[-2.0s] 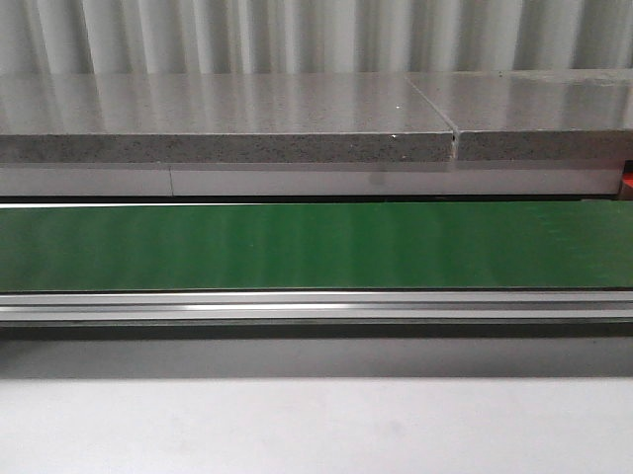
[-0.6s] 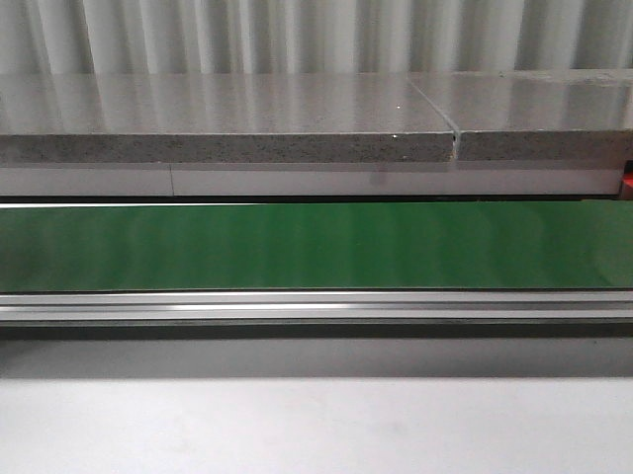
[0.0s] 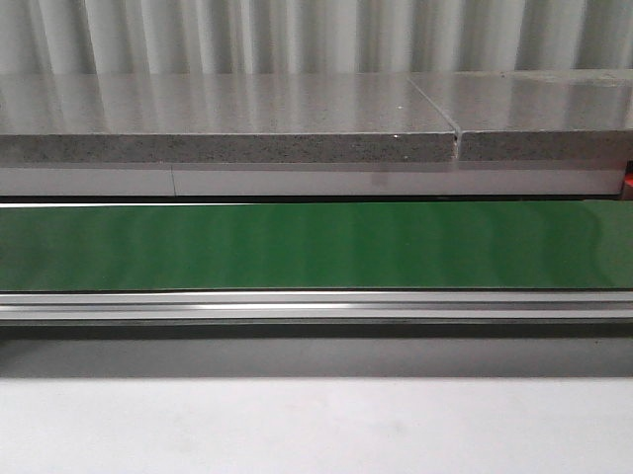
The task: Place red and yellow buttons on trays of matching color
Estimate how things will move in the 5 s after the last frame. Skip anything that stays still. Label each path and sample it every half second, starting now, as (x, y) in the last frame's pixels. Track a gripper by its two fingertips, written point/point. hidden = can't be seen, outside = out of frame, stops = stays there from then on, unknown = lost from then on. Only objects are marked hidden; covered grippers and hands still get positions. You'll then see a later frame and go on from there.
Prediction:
red push button: hidden (2, 221) (19, 217) (46, 211) (89, 211) (133, 210) (177, 209) (217, 209) (256, 209) (297, 208) (339, 208)

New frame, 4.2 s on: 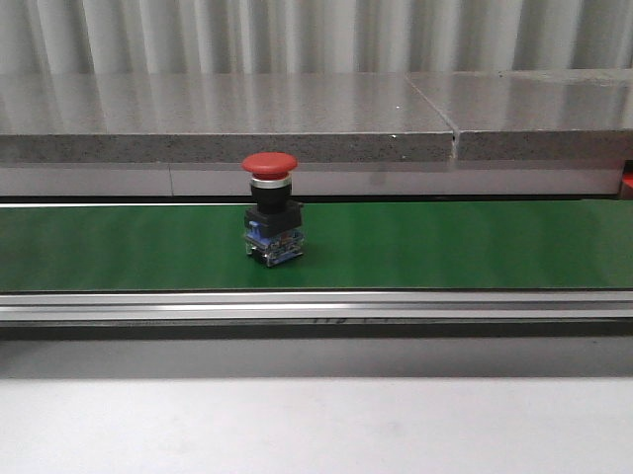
red push button: (272, 208) (314, 208) (355, 208) (397, 208) (438, 208) (478, 207) (522, 207) (566, 206) (607, 206) (628, 206) hidden
yellow push button: hidden hidden hidden hidden hidden (55, 204) (96, 203) (136, 203) (176, 203) (215, 203) (254, 202)

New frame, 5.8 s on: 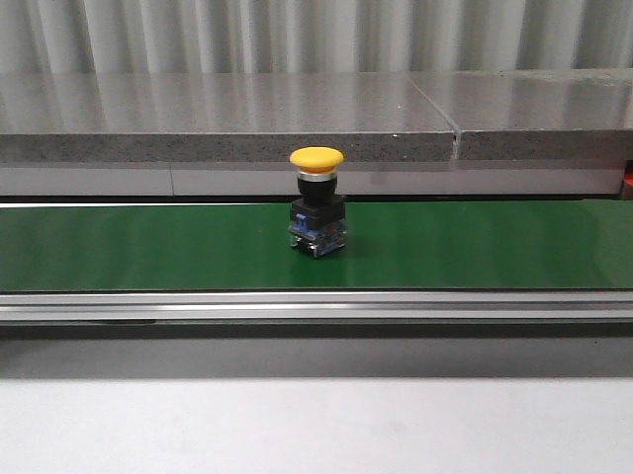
yellow push button: (318, 201) (357, 201) (392, 201) (431, 200) (475, 200) (518, 200) (561, 200) (611, 178) hidden hidden hidden
black robot gripper: outside outside outside outside outside (585, 169)/(626, 159) (543, 198)/(597, 186) (597, 170)/(618, 163) outside outside outside

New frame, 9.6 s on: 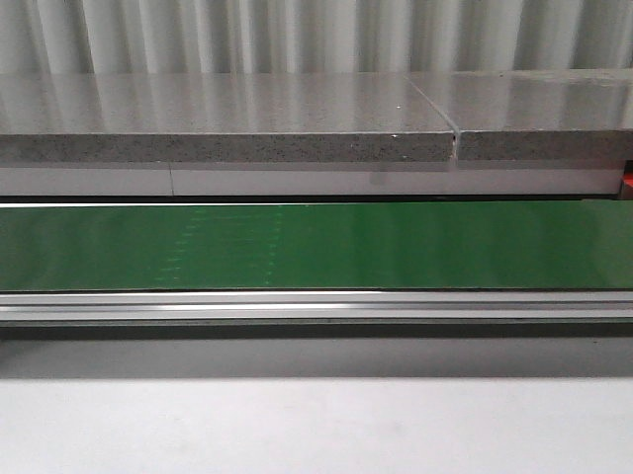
yellow push button: hidden hidden hidden hidden hidden hidden hidden hidden (1, 215) (19, 207) (52, 205)

